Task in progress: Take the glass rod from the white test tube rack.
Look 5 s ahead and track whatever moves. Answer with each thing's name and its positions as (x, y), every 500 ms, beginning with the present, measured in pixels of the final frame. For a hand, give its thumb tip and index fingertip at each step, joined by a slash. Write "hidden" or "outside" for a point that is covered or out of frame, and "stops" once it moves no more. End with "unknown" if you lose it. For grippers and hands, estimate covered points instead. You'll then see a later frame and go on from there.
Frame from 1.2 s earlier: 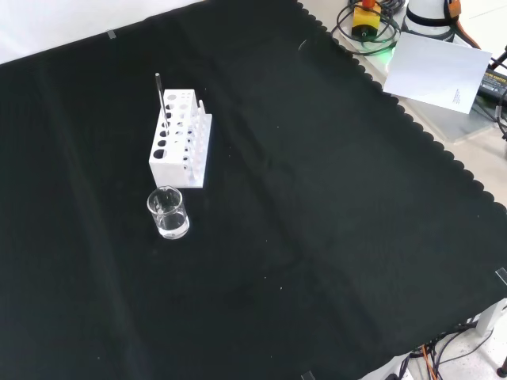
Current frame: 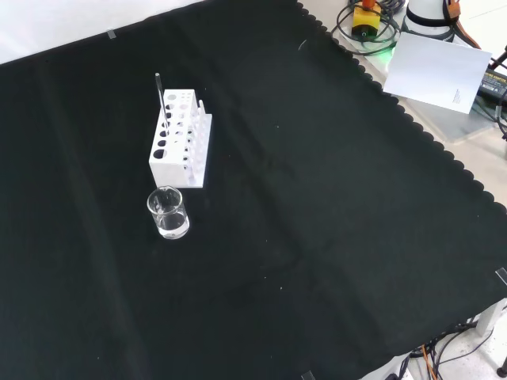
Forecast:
white and black robot hand: outside outside outside outside (207, 32)/(148, 16) (192, 30)/(136, 16) (180, 31)/(129, 19) (174, 35)/(127, 26) (173, 44)/(128, 37) (173, 52)/(133, 46) (171, 62)/(134, 57)

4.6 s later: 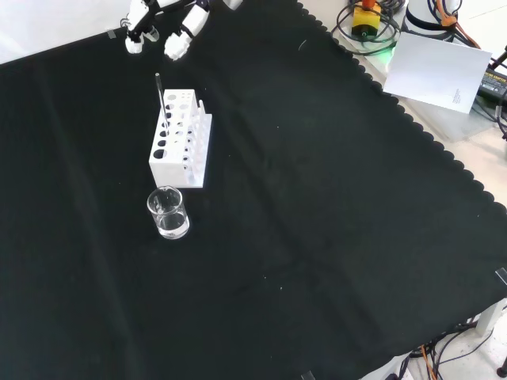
glass rod: (164, 115) (164, 115) (164, 115) (164, 115) (164, 115) (164, 115) (164, 115) (163, 114) (160, 106) (161, 91) (161, 80)
white and black robot hand: (173, 53)/(134, 48) (170, 64)/(134, 59) (172, 69)/(137, 65) (172, 77)/(139, 74) (167, 80)/(136, 76) (165, 82)/(135, 78) (164, 82)/(145, 80) (163, 82)/(152, 81) (163, 74)/(151, 72) (163, 56)/(150, 53) (163, 41)/(150, 39)

